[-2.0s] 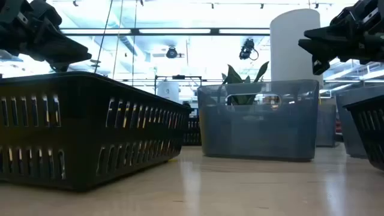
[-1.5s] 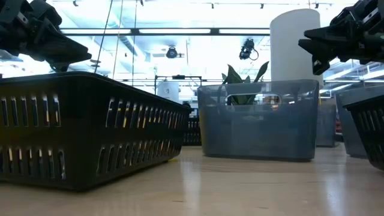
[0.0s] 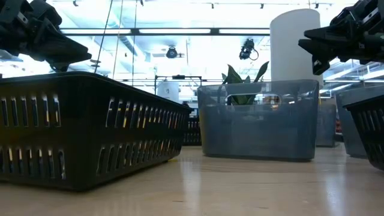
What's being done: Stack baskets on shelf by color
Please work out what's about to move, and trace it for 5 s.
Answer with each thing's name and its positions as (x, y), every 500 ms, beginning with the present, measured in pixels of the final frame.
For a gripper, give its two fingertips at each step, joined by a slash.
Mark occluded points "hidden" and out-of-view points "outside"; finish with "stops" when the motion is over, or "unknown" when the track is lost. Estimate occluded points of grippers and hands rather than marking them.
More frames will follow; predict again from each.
robot's right gripper: (303, 34)/(297, 42) (303, 34)/(297, 42) (304, 34)/(297, 42) (304, 34)/(297, 42) (304, 33)/(297, 40) outside outside/(317, 1) outside/(308, 5) (286, 20)/(282, 30) (242, 40)/(241, 49) (203, 35)/(204, 43)

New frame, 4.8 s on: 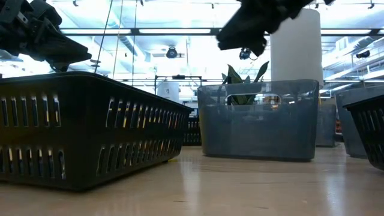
black slotted basket: (375, 131) (375, 131) (375, 131) (375, 131) (375, 131) (375, 131) (378, 130) (379, 109) (333, 47) (235, 13) (137, 24)
robot's right gripper: (216, 40)/(216, 48) (191, 22)/(191, 32) (160, 1)/(159, 17) (145, 15)/(139, 32) (359, 32)/(294, 52) outside/(373, 94) outside outside outside outside outside

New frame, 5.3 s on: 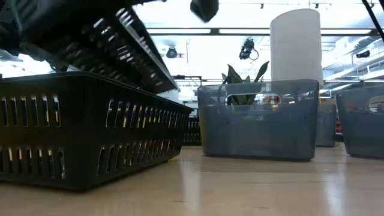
black slotted basket: (84, 129) (92, 131) (106, 122) (124, 130) (139, 129) (139, 129) (139, 129) (145, 127) (148, 123) (136, 120) (125, 116)
black slotted basket: (93, 41) (103, 46) (125, 47) (133, 53) (123, 55) (121, 55) (120, 55) (126, 61) (133, 70) (129, 73) (125, 77)
robot's right gripper: (93, 17)/(92, 17) (104, 44)/(104, 43) (108, 39)/(107, 38) (117, 36)/(111, 32) (125, 36)/(105, 20) outside (249, 23)/(207, 6) (261, 84)/(212, 59) (257, 92)/(217, 71) (238, 89)/(235, 88) (237, 59)/(234, 58)

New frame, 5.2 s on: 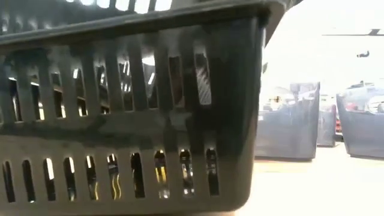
black slotted basket: (120, 115) (126, 120) (132, 124) (135, 127) stops
black slotted basket: (123, 78) (128, 86) (134, 94) (137, 99) stops
robot's right gripper: (245, 42)/(242, 40) (268, 49)/(264, 48) (277, 53)/(247, 44) outside (158, 12)/(153, 10) (186, 55)/(181, 56) (197, 71)/(194, 73) (191, 81)/(187, 83) (192, 101)/(188, 103) (198, 126)/(193, 124) (201, 135)/(198, 133)

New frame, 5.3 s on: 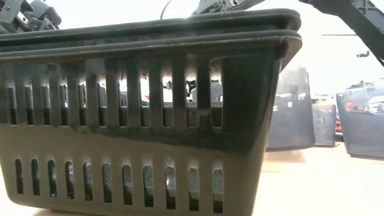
black slotted basket: hidden hidden hidden (192, 87) (189, 43) (189, 18) (192, 2) hidden (188, 9) (187, 17) (173, 26)
translucent gray bin: (254, 112) (259, 119) stops
robot's right gripper: (201, 135)/(200, 134) (206, 133)/(206, 133) (209, 117)/(209, 117) (206, 85)/(206, 85) (209, 52)/(208, 52) (214, 18)/(214, 18) outside outside outside (269, 22)/(267, 21) (264, 53)/(251, 47)

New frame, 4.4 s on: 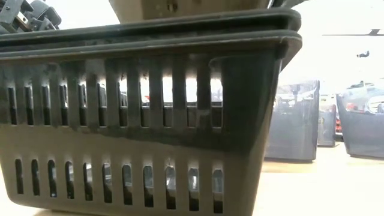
black slotted basket: (137, 99) (137, 99) (137, 99) (137, 99) (137, 99) (140, 102) (142, 104) (139, 106) stops
black slotted basket: (189, 15) (177, 27) (159, 24) (153, 25) (152, 37) (152, 50) (147, 57) (138, 61) (134, 71) (138, 87) (138, 87)
robot's right gripper: (279, 8)/(277, 8) (265, 51)/(253, 45) (250, 54)/(238, 47) (253, 55)/(237, 47) (255, 58)/(236, 49) (254, 70)/(237, 61) (245, 63)/(221, 48) (254, 58)/(227, 42) outside outside outside

